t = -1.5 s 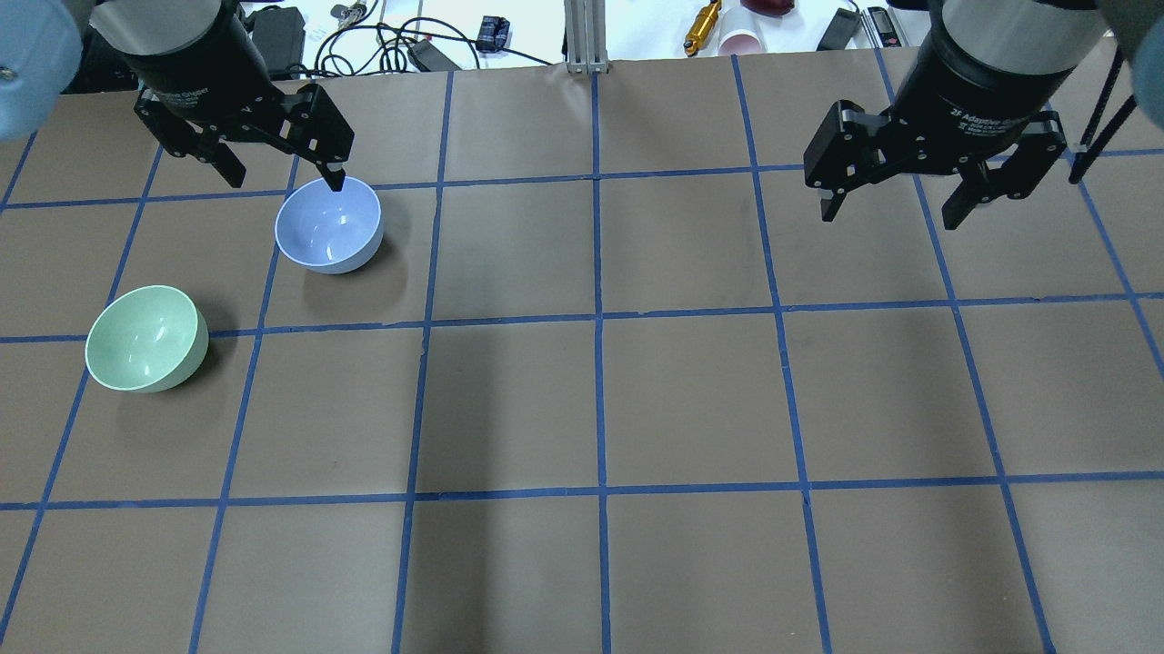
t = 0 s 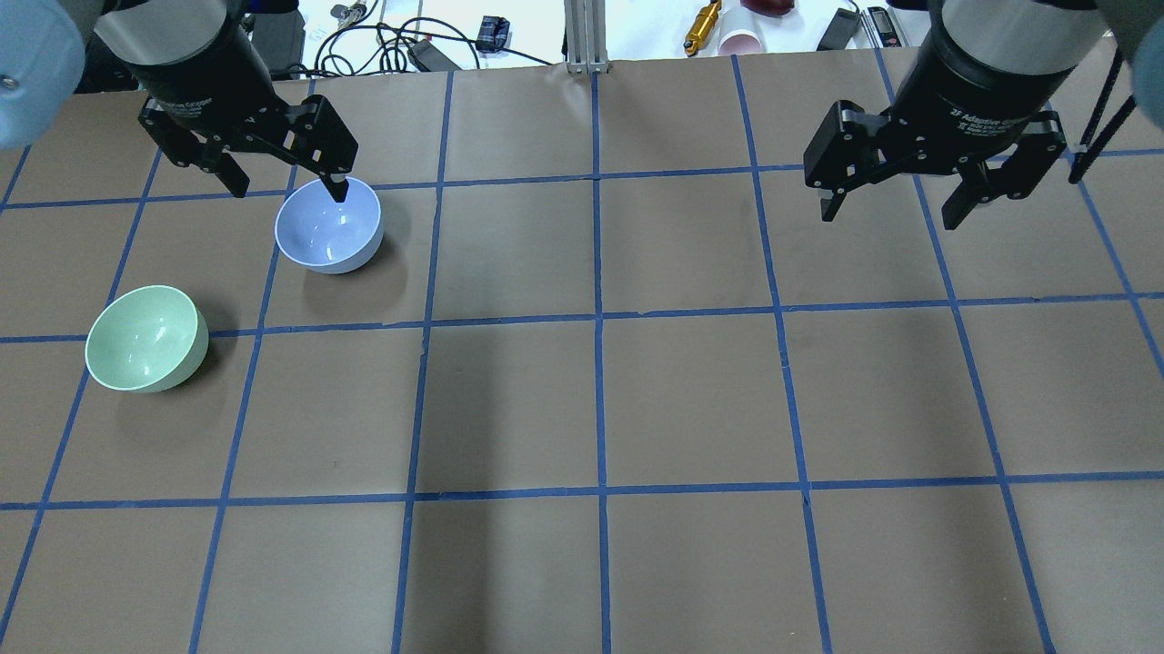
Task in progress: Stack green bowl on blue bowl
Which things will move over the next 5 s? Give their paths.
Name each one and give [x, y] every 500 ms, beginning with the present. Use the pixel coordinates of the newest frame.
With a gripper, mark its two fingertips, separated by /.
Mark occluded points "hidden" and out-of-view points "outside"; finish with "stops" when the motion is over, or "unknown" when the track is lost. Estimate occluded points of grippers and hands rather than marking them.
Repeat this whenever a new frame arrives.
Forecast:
robot's left gripper: [249, 191]/[340, 194] [223, 189]/[311, 194] [131, 230]/[210, 228] [74, 284]/[142, 279] [59, 321]/[116, 318] [70, 335]/[121, 332] [88, 349]/[134, 345] [101, 358]/[146, 352] [118, 360]/[148, 356] [132, 358]/[136, 357] [130, 356]/[134, 355]

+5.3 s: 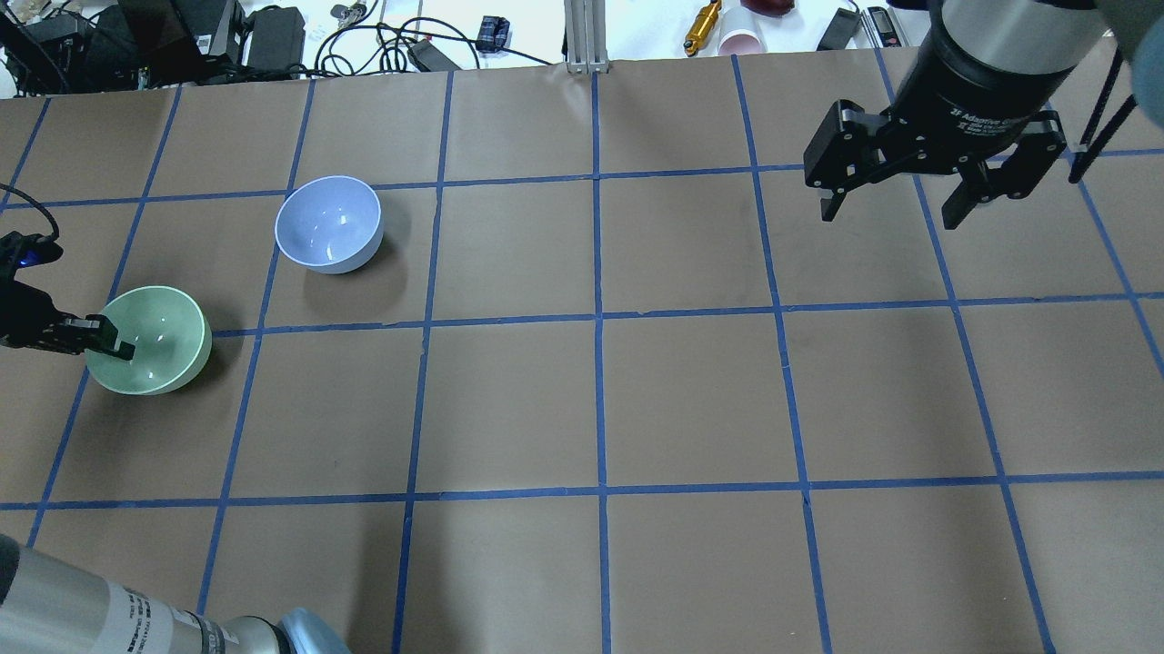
green bowl: [147, 340] [135, 317] [151, 283] [210, 229] [251, 206] [280, 198] [304, 193] [306, 192] [315, 206] [322, 216] [322, 216]
robot's left gripper: [127, 353]/[131, 353] [113, 337]/[118, 336] [124, 298]/[128, 298] [189, 237]/[194, 236] [240, 213]/[244, 212] [268, 211]/[273, 210] [278, 216]/[282, 215] [279, 214]/[283, 213] [279, 215]/[285, 213] [261, 218]/[298, 208] [242, 200]/[295, 186]

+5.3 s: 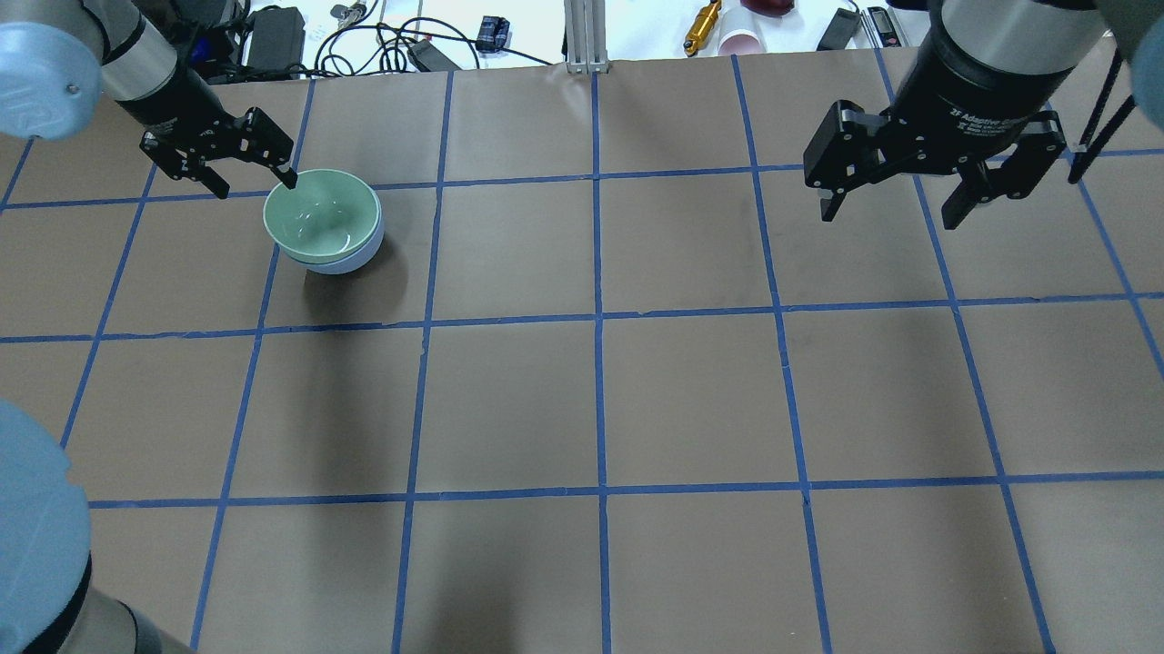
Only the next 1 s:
robot's left gripper: [229, 193]/[292, 183] [224, 168]/[305, 167] [243, 196]/[336, 199]

